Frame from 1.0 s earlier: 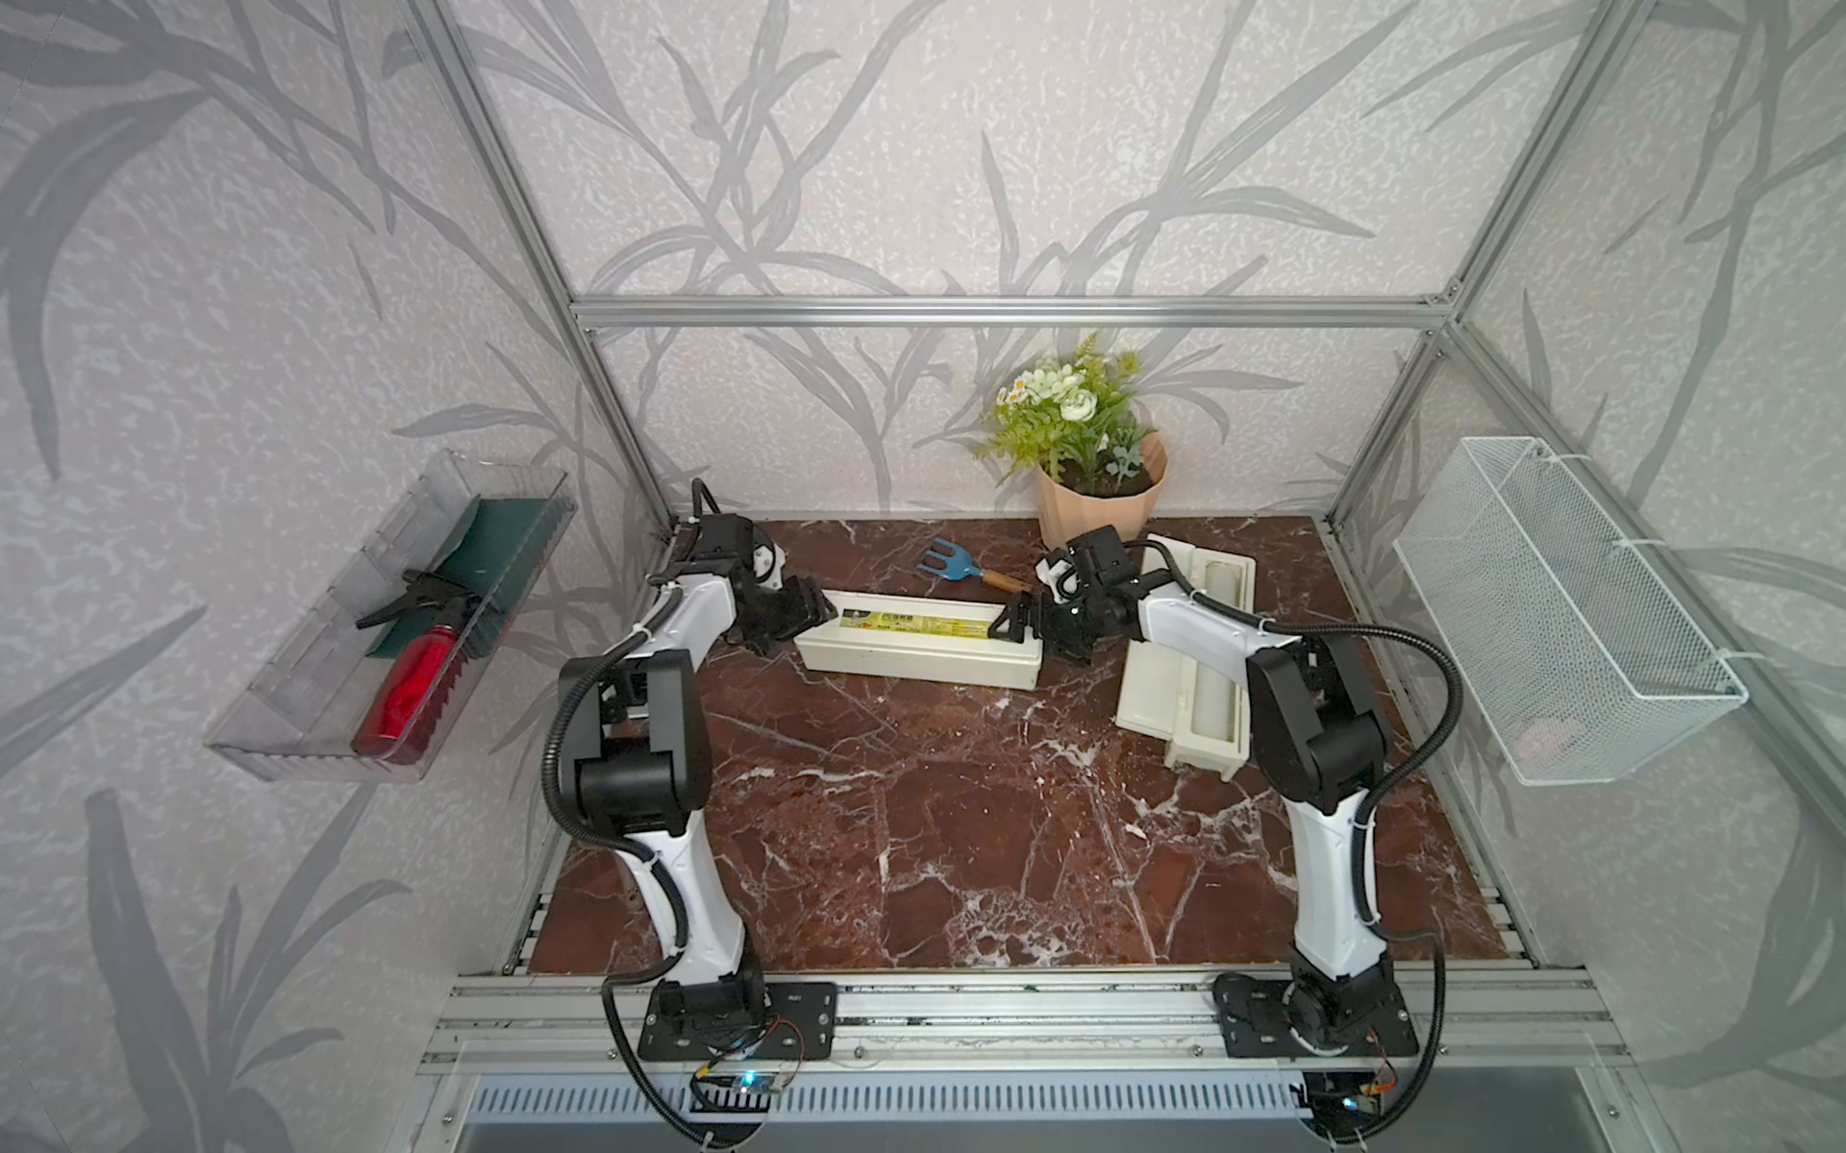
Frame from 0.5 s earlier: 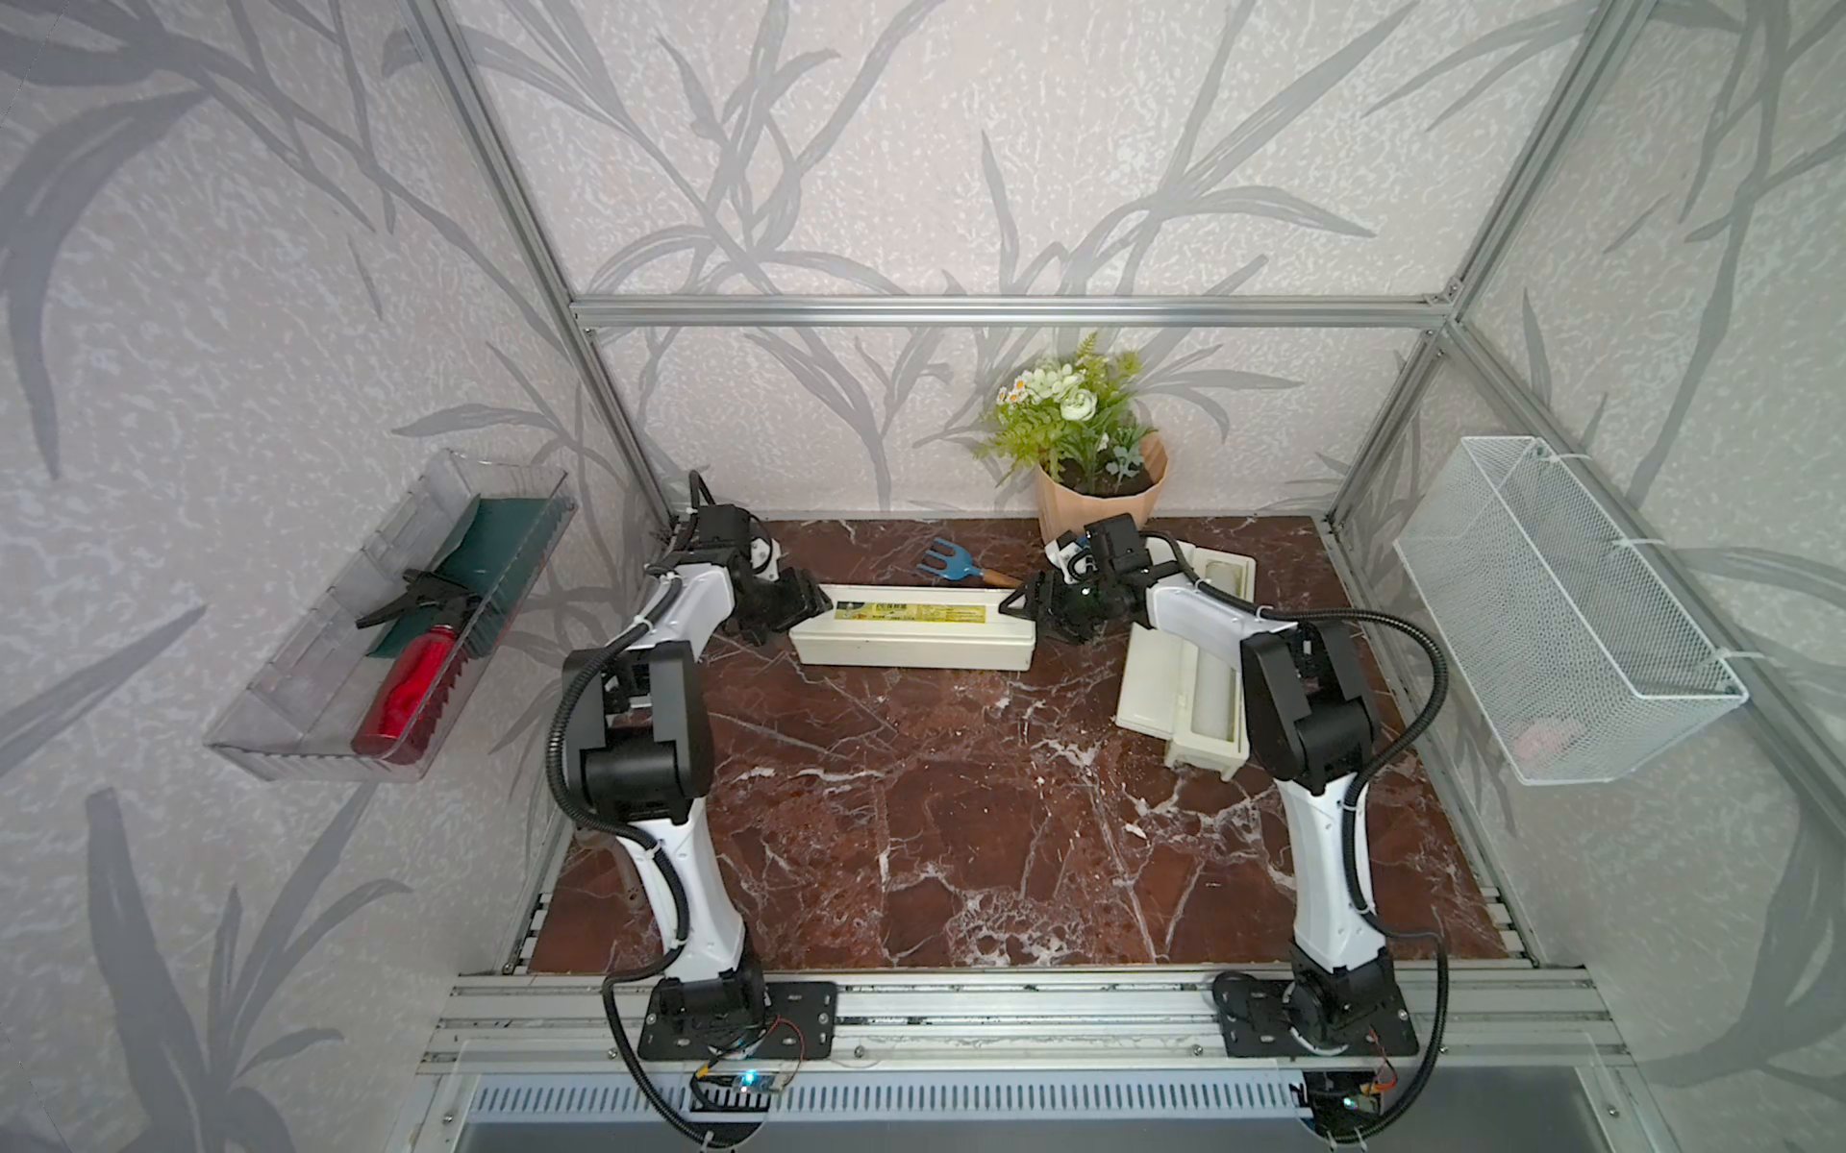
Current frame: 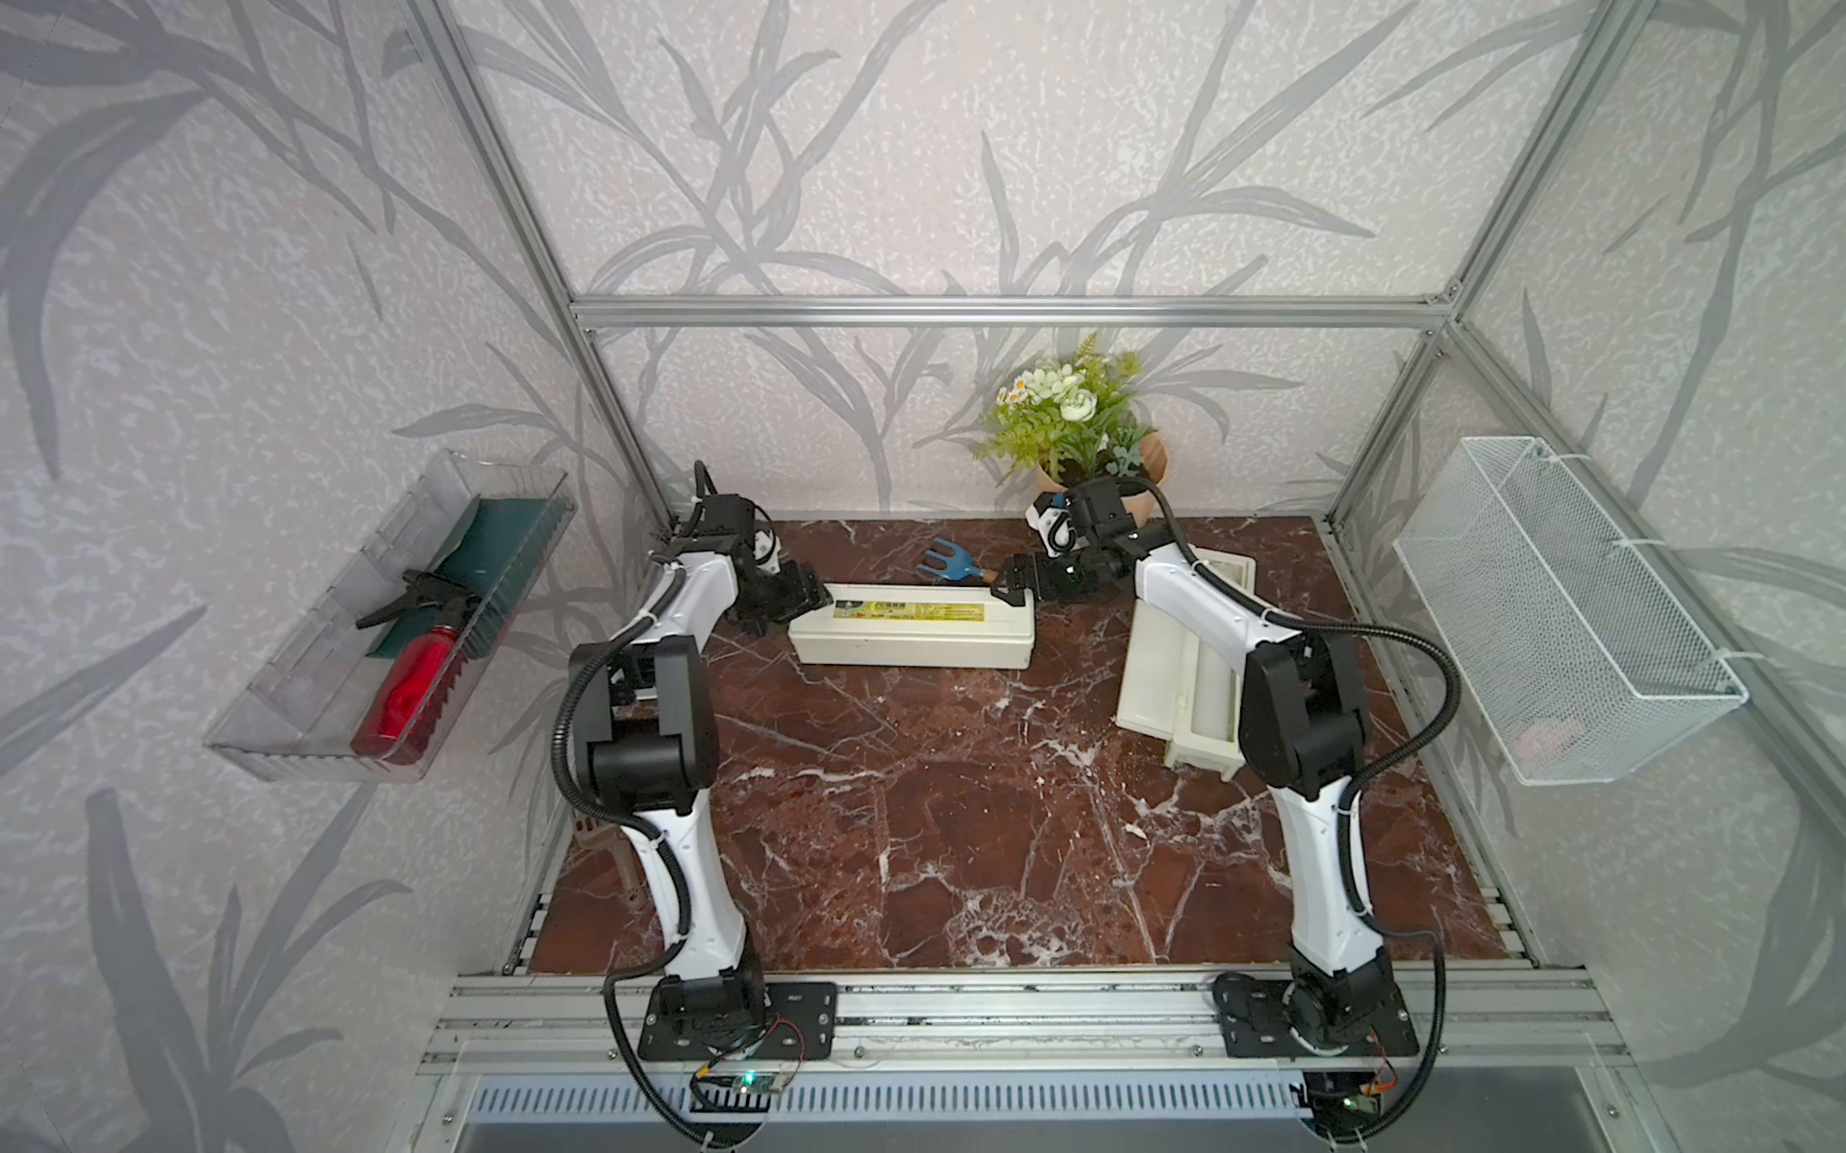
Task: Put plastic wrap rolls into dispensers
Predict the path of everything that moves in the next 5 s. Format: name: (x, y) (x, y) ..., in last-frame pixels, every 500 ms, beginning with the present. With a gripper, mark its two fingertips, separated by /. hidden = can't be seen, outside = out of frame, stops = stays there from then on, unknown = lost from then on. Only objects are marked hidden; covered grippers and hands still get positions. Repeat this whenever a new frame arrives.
cream dispenser with yellow label: (914, 626) (914, 626) (917, 631) (940, 631) (946, 646) (941, 646) stops
robot's left gripper: (785, 622)/(828, 600) (762, 616)/(817, 586) (832, 680)/(871, 659) (849, 652)/(887, 631) (852, 608)/(894, 586) (887, 643)/(933, 620) (905, 680)/(948, 656) (883, 647)/(933, 627) (865, 594)/(910, 574) (875, 591)/(912, 571) (880, 600)/(915, 578)
robot's right gripper: (990, 587)/(1041, 586) (954, 572)/(992, 550) (959, 617)/(992, 598) (970, 665)/(1001, 653) (956, 696)/(989, 700) (961, 703)/(989, 707) (954, 709)/(970, 712) (949, 658)/(977, 659) (921, 587)/(948, 592) (917, 564)/(929, 571) (913, 576)/(932, 584)

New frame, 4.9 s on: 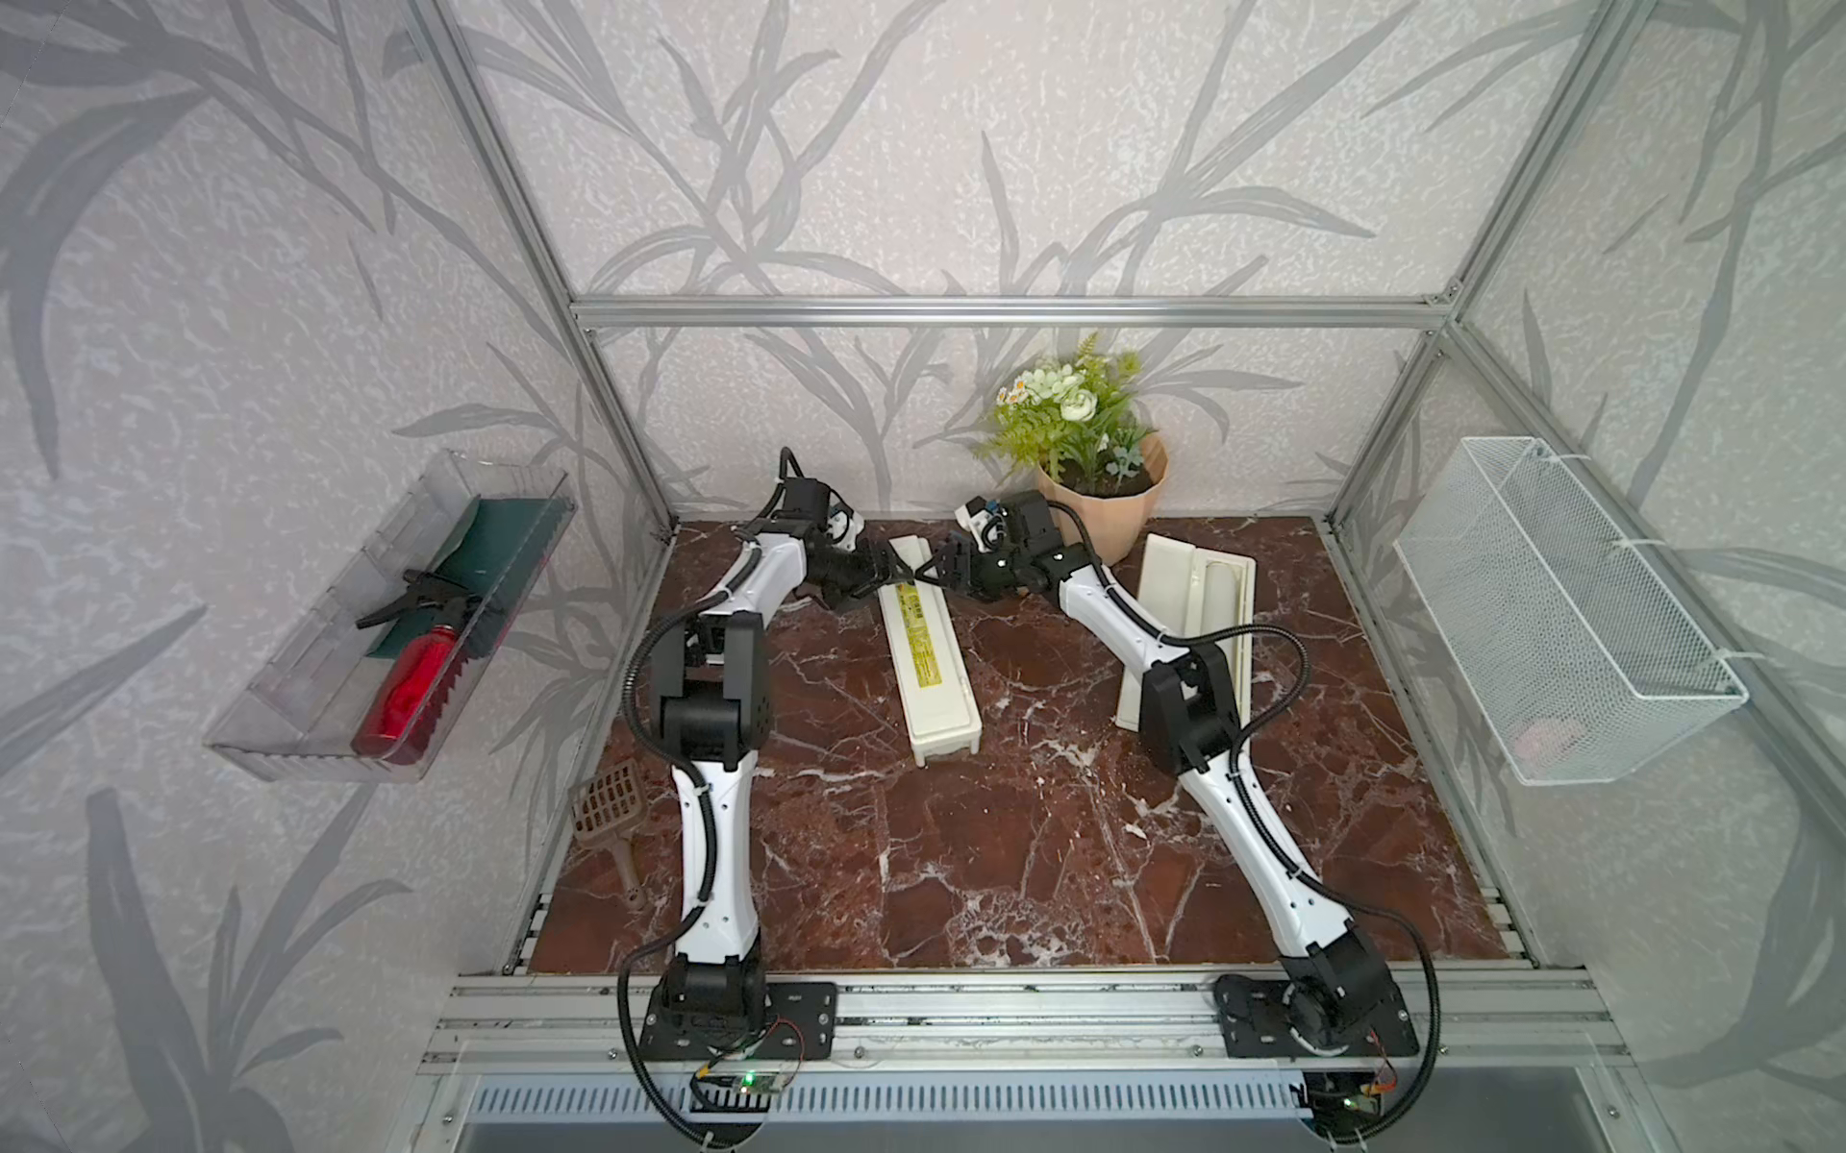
cream dispenser with yellow label: (929, 649) (931, 651) (949, 654) (952, 654) (952, 654) (952, 654) (953, 655) (956, 656) (960, 656) (965, 654) (980, 652)
robot's left gripper: (879, 596)/(915, 575) (887, 606)/(922, 584) (922, 611)/(959, 589) (824, 564)/(861, 536) (833, 616)/(870, 586) (821, 621)/(856, 591) (824, 625)/(857, 596) (882, 607)/(883, 606) (921, 598)/(922, 597) (943, 608)/(945, 607) (1002, 584)/(1003, 583)
robot's right gripper: (912, 574)/(934, 584) (918, 580)/(937, 588) (962, 586)/(998, 588) (903, 630)/(954, 622) (926, 644)/(979, 638) (917, 648)/(969, 646) (916, 652)/(966, 650) (915, 652)/(965, 652) (925, 650)/(972, 652) (929, 644)/(975, 650) (990, 580)/(1044, 584)

